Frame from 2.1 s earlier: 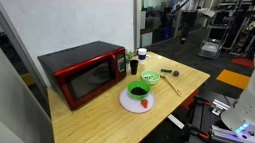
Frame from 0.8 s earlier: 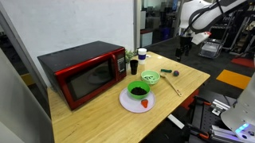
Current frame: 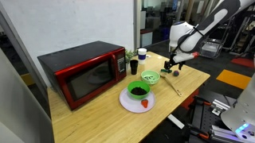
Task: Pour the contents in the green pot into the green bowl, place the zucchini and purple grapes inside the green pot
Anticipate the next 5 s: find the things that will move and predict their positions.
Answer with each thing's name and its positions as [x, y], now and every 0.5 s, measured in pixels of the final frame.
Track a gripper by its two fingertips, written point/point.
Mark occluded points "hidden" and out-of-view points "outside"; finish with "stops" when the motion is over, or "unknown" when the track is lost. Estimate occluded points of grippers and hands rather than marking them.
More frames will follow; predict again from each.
gripper: [179, 69]/[169, 72] [174, 67]/[163, 69] [173, 67]/[162, 70] [173, 68]/[162, 70] [169, 73]/[159, 73] [165, 76]/[155, 75] [166, 77]/[156, 76] [164, 77]/[154, 76] [160, 78]/[155, 77] [157, 77]/[156, 77] [156, 76]/[155, 75]

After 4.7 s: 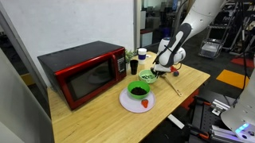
light green pot with handles: [148, 76] [148, 74] [147, 71] [147, 69] [149, 68] [149, 69] stops
gripper: [157, 77]/[156, 77] [155, 74]/[154, 74] [155, 70]/[154, 70] [155, 67]/[154, 68] [155, 65]/[154, 65] [155, 64]/[154, 65] [153, 64]/[153, 64] stops

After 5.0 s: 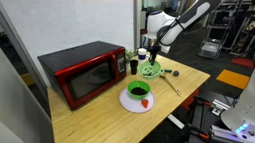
light green pot with handles: [150, 70] [149, 69] [144, 66] [141, 65] [139, 65] [137, 65] [136, 66] [136, 66] [137, 65] [138, 64] [140, 64]
gripper: [152, 64]/[152, 64] [151, 63]/[151, 64] [145, 59]/[145, 60] [142, 57]/[142, 58] [139, 56]/[139, 57] [137, 55]/[137, 56] [134, 55]/[135, 56] [133, 55]/[134, 57] [134, 54]/[134, 55] [135, 53]/[135, 54] [137, 52]/[137, 53]

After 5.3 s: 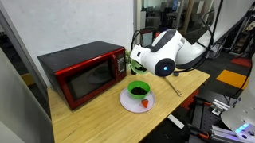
gripper: [137, 52]/[138, 54] [137, 52]/[138, 53] [137, 50]/[138, 51] [136, 50]/[137, 51] [137, 53]/[137, 54] [137, 56]/[138, 57] [137, 60]/[138, 61] [135, 61]/[135, 62] [134, 59]/[134, 60] stops

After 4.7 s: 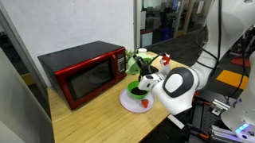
light green pot with handles: [139, 64] [141, 63] [143, 62] [145, 61] [145, 65] [145, 68] [147, 69] [150, 66] [152, 64] [153, 66] [155, 69]
gripper: [134, 57]/[134, 58] [134, 58]/[135, 58] [135, 57]/[135, 58] [139, 53]/[140, 54] [141, 55]/[141, 56] [142, 59]/[142, 60] [144, 59]/[144, 60] [149, 57]/[149, 58] [155, 56]/[154, 57] [157, 60]/[157, 61] [160, 64]/[159, 64]

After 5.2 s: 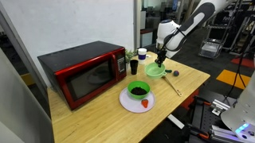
light green pot with handles: [155, 70] [155, 72] [155, 74] [155, 75] [155, 76] stops
gripper: [160, 66]/[159, 66] [160, 70]/[160, 70] [161, 72]/[161, 72] [161, 73]/[161, 73] [162, 73]/[161, 73] [163, 72]/[160, 74] [164, 67]/[157, 71] [162, 61]/[158, 66] [167, 59]/[164, 64] [169, 64]/[168, 69] [169, 66]/[168, 70]

